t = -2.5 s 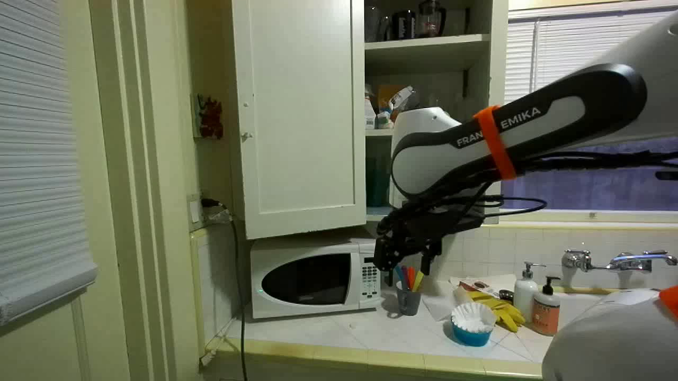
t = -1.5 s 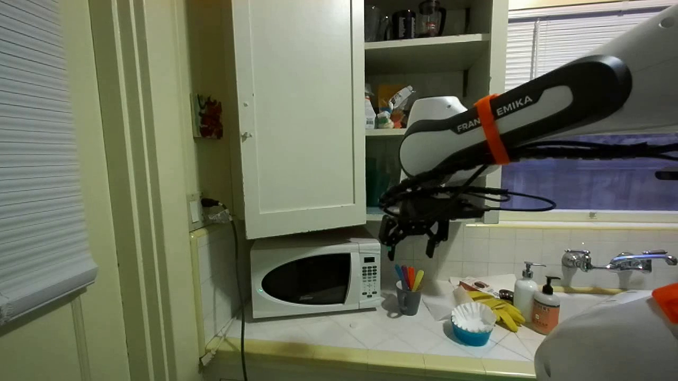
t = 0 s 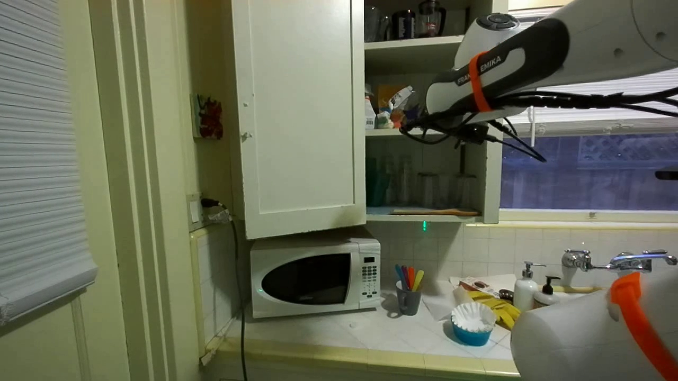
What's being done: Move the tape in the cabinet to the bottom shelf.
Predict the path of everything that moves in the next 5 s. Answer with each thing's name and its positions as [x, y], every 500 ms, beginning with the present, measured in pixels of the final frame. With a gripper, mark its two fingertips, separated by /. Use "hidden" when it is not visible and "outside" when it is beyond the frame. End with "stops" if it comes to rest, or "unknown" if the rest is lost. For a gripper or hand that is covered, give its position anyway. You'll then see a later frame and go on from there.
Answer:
gripper: [454, 146]/[424, 137] [473, 113]/[443, 106] [474, 112]/[444, 110] [477, 114]/[447, 119] [465, 119]/[436, 122] [471, 118]/[443, 120] [471, 111]/[444, 113] [470, 112]/[444, 115] [474, 111]/[447, 114] [469, 113]/[443, 117] [468, 117]/[442, 122]

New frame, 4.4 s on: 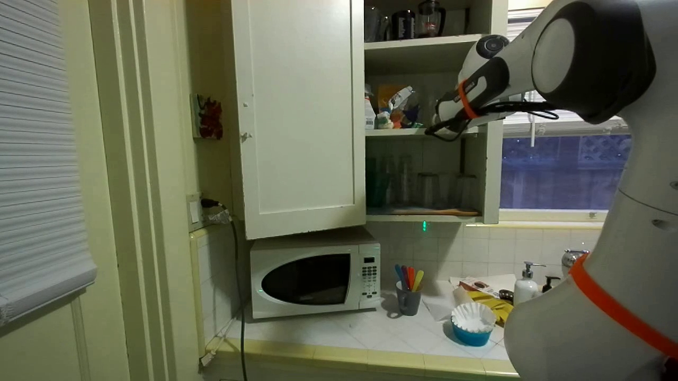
white tape roll: hidden hidden hidden hidden hidden hidden [432, 124] [435, 161] [436, 177] hidden hidden
gripper: [470, 111]/[443, 116] [468, 116]/[441, 121] [466, 117]/[440, 120] [462, 120]/[444, 123] [454, 120]/[449, 120] [453, 113]/[448, 113] [444, 127]/[439, 126] [447, 162]/[442, 163] [446, 178]/[441, 179] [438, 177]/[434, 178] [426, 186]/[422, 187]

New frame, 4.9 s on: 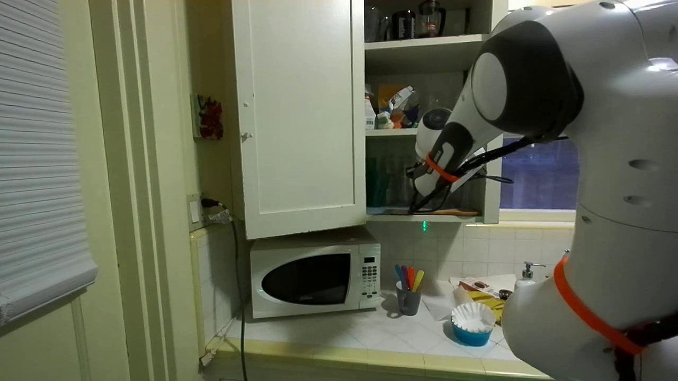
gripper: [426, 182]/[422, 183] [427, 187]/[422, 187] [426, 190]/[422, 191] [425, 196]/[421, 197] [427, 201]/[423, 201] [424, 202]/[420, 203] [425, 204]/[419, 205] [431, 205]/[412, 208] [436, 199]/[413, 203] [439, 196]/[416, 200] [441, 184]/[417, 187]

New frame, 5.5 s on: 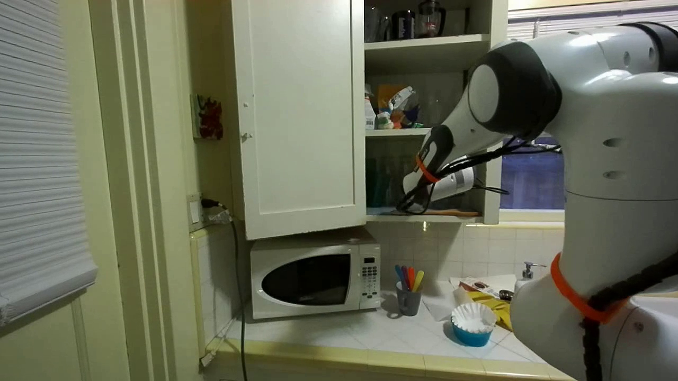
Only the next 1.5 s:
gripper: [432, 193]/[409, 197] [424, 207]/[403, 213] [448, 193]/[423, 197] [484, 179]/[455, 180]

